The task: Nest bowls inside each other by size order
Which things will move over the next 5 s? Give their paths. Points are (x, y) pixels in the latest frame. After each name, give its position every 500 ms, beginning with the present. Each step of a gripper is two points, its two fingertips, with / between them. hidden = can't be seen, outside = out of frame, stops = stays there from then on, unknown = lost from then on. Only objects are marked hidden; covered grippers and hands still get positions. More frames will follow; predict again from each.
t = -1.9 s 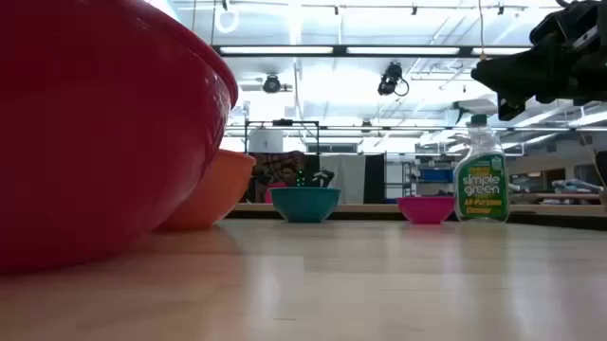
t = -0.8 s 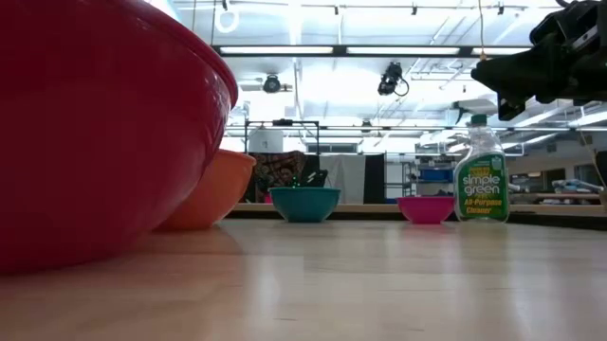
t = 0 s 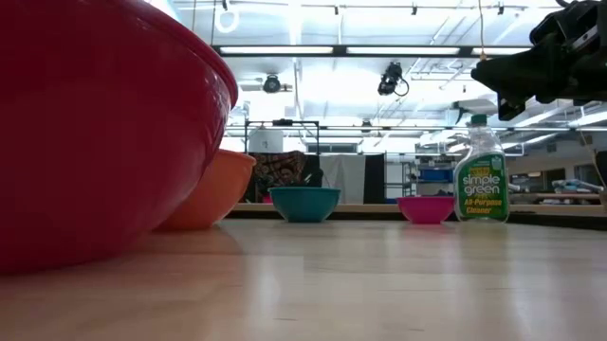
orange bowl: (184, 187) (184, 187) (184, 187) (184, 187) (184, 187) (184, 187) (194, 183) (219, 173) (245, 164) (271, 132) (226, 2)
robot's left gripper: (136, 70)/(119, 51) (136, 11)/outside (146, 24)/(134, 2) (153, 36)/(144, 19) (161, 68)/(156, 45) (172, 91)/(173, 67) (171, 82)/(171, 57) (171, 82)/(171, 58) (170, 86)/(169, 62) (172, 80)/(169, 58) (177, 17)/outside
robot's right gripper: (476, 68)/(472, 73) (482, 18)/(479, 23) (443, 14)/(441, 20) (370, 11)/(370, 16) (282, 103)/(285, 106) (240, 133)/(254, 138) (231, 177)/(243, 178) (241, 183)/(244, 183) (256, 158)/(257, 159) (283, 111)/(283, 111) (237, 18)/(237, 19)

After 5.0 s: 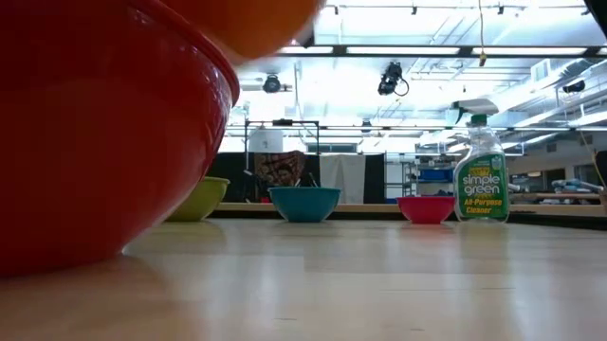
large red bowl: (87, 133) (87, 133) (94, 132) (98, 132) stops
orange bowl: (226, 2) (156, 2) hidden hidden hidden hidden hidden hidden hidden hidden hidden
lime green bowl: (183, 198) (183, 198) (183, 198) (183, 198) (183, 198) (183, 198) (183, 198) (183, 198) (183, 198) (185, 198) (197, 197)
robot's left gripper: (177, 17)/outside outside outside outside outside (158, 10)/outside (170, 45)/(171, 31) (176, 135)/(184, 133) (180, 165)/(186, 169) (180, 198)/(183, 201) (225, 189)/(226, 190)
robot's right gripper: (237, 18)/(237, 19) (131, 4)/(133, 7) (142, 100)/(145, 103) (138, 96)/(156, 115) (181, 75)/(197, 89) (208, 127)/(218, 131) (203, 122)/(214, 127) (252, 117)/(261, 119) (245, 119)/(252, 122) (252, 131)/(259, 134) (264, 143)/(270, 145)

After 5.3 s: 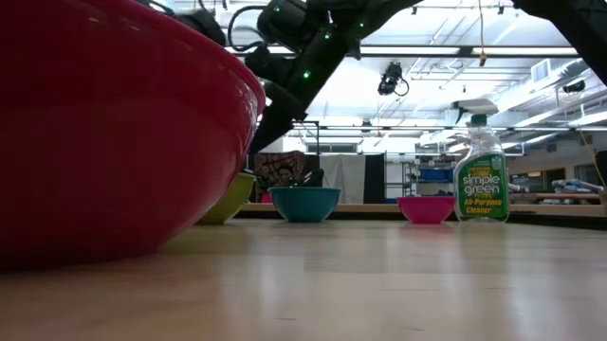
lime green bowl: (204, 197) (204, 197) (206, 197) (226, 198) (221, 166) (182, 95) (147, 38) hidden hidden hidden hidden
teal bowl: (304, 204) (304, 204) (304, 204) (314, 204) (320, 204) stops
robot's left gripper: (218, 158)/(220, 157) (198, 107)/(203, 101) (195, 80)/(197, 70) (196, 56)/(195, 42) (185, 36)/(182, 20) (181, 35)/(179, 20) (181, 17)/outside (181, 18)/outside (181, 18)/outside (180, 23)/(177, 4) (179, 25)/(177, 7)
robot's right gripper: (250, 150)/(254, 149) (218, 136)/(222, 133) (224, 186)/(227, 179) (235, 191)/(235, 189) (225, 172)/(224, 170) (194, 75)/(194, 74) (158, 11)/(156, 11) (141, 82)/(138, 80) (127, 20)/(120, 26) (206, 75)/(200, 73) (264, 132)/(266, 128)

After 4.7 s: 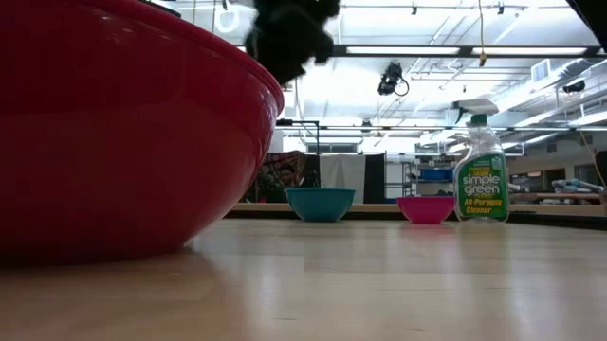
large red bowl: (113, 131) (113, 131) (113, 131) (113, 131) (113, 131) (113, 131) (120, 130) (127, 129) stops
teal bowl: (320, 204) (320, 204) (320, 204) (318, 196) (271, 156) (188, 36) hidden hidden hidden hidden hidden
robot's right gripper: (238, 106)/(235, 103) (290, 160)/(294, 154) (321, 199)/(323, 193) (328, 209)/(328, 209) (270, 157)/(270, 157) (191, 42)/(190, 42) (130, 119)/(129, 118) (137, 60)/(133, 62) (273, 66)/(268, 65) (376, 174)/(379, 170) (418, 214)/(423, 208)

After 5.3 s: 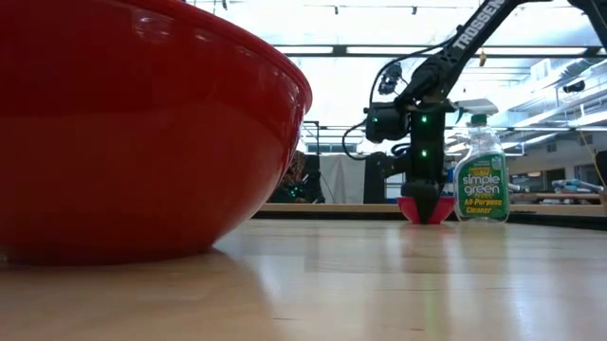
small pink bowl: (426, 209) (360, 136) (275, 36) hidden hidden hidden hidden hidden hidden hidden hidden
robot's left gripper: (186, 29)/(184, 11) (186, 29)/(184, 11) (186, 29)/(184, 11) (186, 29)/(184, 10) (185, 31)/(184, 12) (185, 31)/(184, 12) (185, 31)/(184, 12) (184, 23)/(180, 3) (186, 27)/(177, 5) (164, 28)/(149, 5) (151, 47)/(134, 28)
robot's right gripper: (425, 228)/(427, 223) (381, 197)/(381, 196) (273, 16)/(272, 17) (137, 66)/(137, 66) (125, 134)/(125, 129) (137, 59)/(136, 63) (175, 113)/(171, 111) (249, 62)/(247, 64) (343, 78)/(344, 81) (399, 92)/(400, 96) (417, 115)/(418, 120)

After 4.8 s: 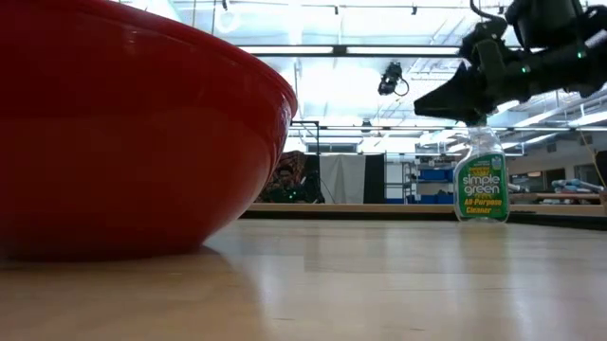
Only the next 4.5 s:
robot's left gripper: (155, 44)/(138, 22) (150, 65)/(132, 47) (143, 89)/(121, 73) (138, 93)/(116, 80) (142, 95)/(123, 83) stops
robot's right gripper: (413, 106)/(414, 111) (425, 122)/(424, 128) (432, 141)/(433, 146) (441, 121)/(443, 125) (448, 115)/(453, 121) stops

